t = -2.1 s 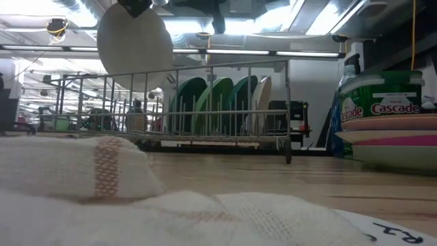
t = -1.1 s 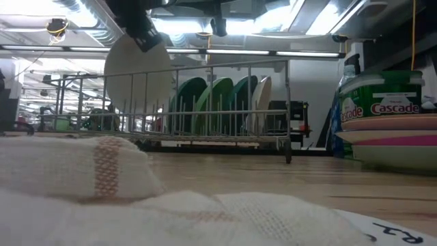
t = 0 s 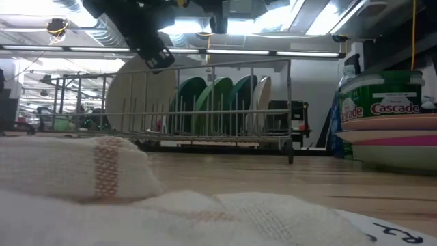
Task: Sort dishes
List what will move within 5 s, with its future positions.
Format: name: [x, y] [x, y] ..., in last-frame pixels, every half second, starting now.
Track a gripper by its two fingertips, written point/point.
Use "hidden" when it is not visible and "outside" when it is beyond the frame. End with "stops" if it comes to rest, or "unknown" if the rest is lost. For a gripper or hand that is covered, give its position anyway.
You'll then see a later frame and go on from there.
left gripper: [157, 73]/[160, 68] [161, 62]/[155, 56] outside outside outside outside outside outside outside outside outside
right gripper: outside outside outside outside outside outside outside [436, 111]/[432, 96] [434, 114]/[428, 103] [430, 118]/[424, 110] [431, 123]/[423, 113]

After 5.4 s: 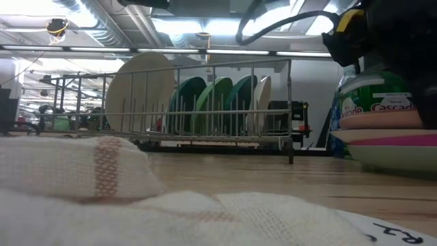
salmon divided plate: [403, 118] [403, 113] [406, 109] [405, 95] [414, 96] [401, 89] [401, 89] [396, 82] [392, 74] [393, 76] [395, 76]
pink round plate: [403, 123] [403, 119] [406, 115] [405, 101] [414, 103] [401, 96] [401, 96] [396, 90] [392, 83] [393, 85] [395, 86]
white plate with dark rim: [401, 136] [402, 134] [403, 133] [400, 123] [406, 122] [406, 122] [406, 122] [406, 122] [404, 123] [406, 130] [403, 132]
magenta plate: [406, 144] [407, 143] [409, 143] [410, 143] [417, 143] [417, 143] [417, 143] [417, 143] [416, 144] [415, 148] hidden
pale green dish: [406, 159] [408, 159] [410, 161] [412, 161] [418, 161] [418, 161] [418, 161] [418, 161] [417, 161] stops
left gripper: outside outside outside outside outside outside outside [285, 22]/[283, 3] [336, 26]/[355, 5] [353, 67]/[358, 57] [352, 84]/[349, 77]
right gripper: [432, 127]/[422, 115] [436, 123]/[427, 108] [436, 97]/[429, 92] [433, 91]/[425, 82] [421, 92]/[418, 82] [416, 80]/[412, 70] [420, 81]/[415, 70] [409, 69]/[406, 59] [400, 55]/[397, 46] [397, 63]/[395, 53] [406, 62]/[403, 52]

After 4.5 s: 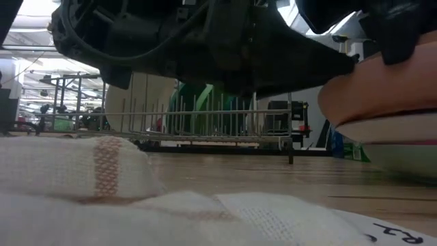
salmon divided plate: [393, 76] [395, 76] [407, 76] [427, 75] [410, 72] [395, 66] [388, 59] stops
pink round plate: [393, 85] [395, 86] [407, 86] [427, 85] [410, 81] [396, 76] [389, 70] stops
left gripper: [353, 67]/[358, 57] [352, 84]/[349, 77] [352, 92]/[345, 87] [354, 87]/[347, 83] [354, 82]/[347, 77] [350, 42]/[345, 35] [359, 44]/[350, 37] [359, 46]/[351, 38] [359, 46]/[351, 38] [351, 46]/[354, 34] [346, 46]/[356, 33]
right gripper: [397, 63]/[395, 53] [406, 62]/[403, 52] [424, 50]/[420, 43] outside [398, 46]/[395, 38] [393, 44]/[390, 36] [375, 37]/[373, 30] [381, 35]/[377, 28] [383, 33]/[379, 27] [380, 34]/[377, 27] [376, 35]/[373, 27]

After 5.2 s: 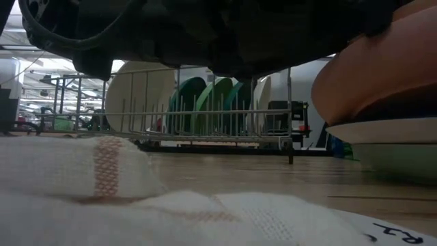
salmon divided plate: [387, 57] [387, 47] [391, 37] [387, 28] [373, 23] [347, 14] [299, 3] [262, 12] [248, 35] [238, 56] [242, 62]
pink round plate: [389, 70] [394, 83] [396, 90] [395, 92] stops
left gripper: [347, 45]/[356, 33] [346, 89]/[343, 79] [348, 81]/[341, 72] outside outside outside outside outside outside outside outside
right gripper: [375, 35]/[372, 27] [375, 26]/[372, 19] [378, 16]/[373, 9] outside outside outside outside outside outside [230, 18]/[238, 24] [231, 23]/[240, 29]

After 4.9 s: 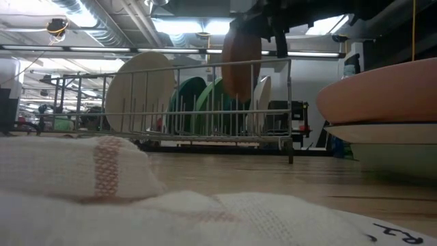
salmon divided plate: [242, 62] [241, 59] [246, 60] [253, 66] [254, 69] [250, 64] [252, 71] [259, 81] [253, 89] [250, 95] [249, 98]
right gripper: [231, 25]/[240, 30] [231, 18]/[240, 25] [236, 18]/[245, 24] [242, 26]/[251, 31] [244, 32]/[253, 37] [246, 31]/[254, 36] [249, 44]/[257, 46] [256, 60]/[264, 62] [262, 60]/[264, 69] [267, 61]/[265, 74] [273, 46]/[272, 59]

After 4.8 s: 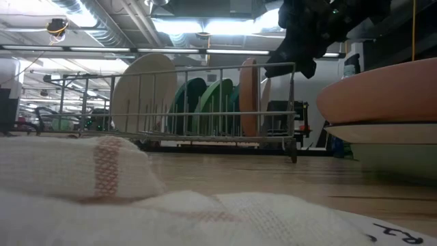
pink round plate: [395, 94] [395, 94] [395, 94] [395, 94] [395, 94] [395, 94] [395, 94] [393, 95] [388, 95] [362, 68] [331, 33]
left gripper: outside outside outside outside outside [336, 32]/[343, 17] [342, 74]/[356, 53] [346, 97]/[355, 75] [357, 109]/[355, 89] outside outside
right gripper: [267, 61]/[265, 74] [283, 23]/[283, 35] outside outside outside outside outside outside outside outside outside

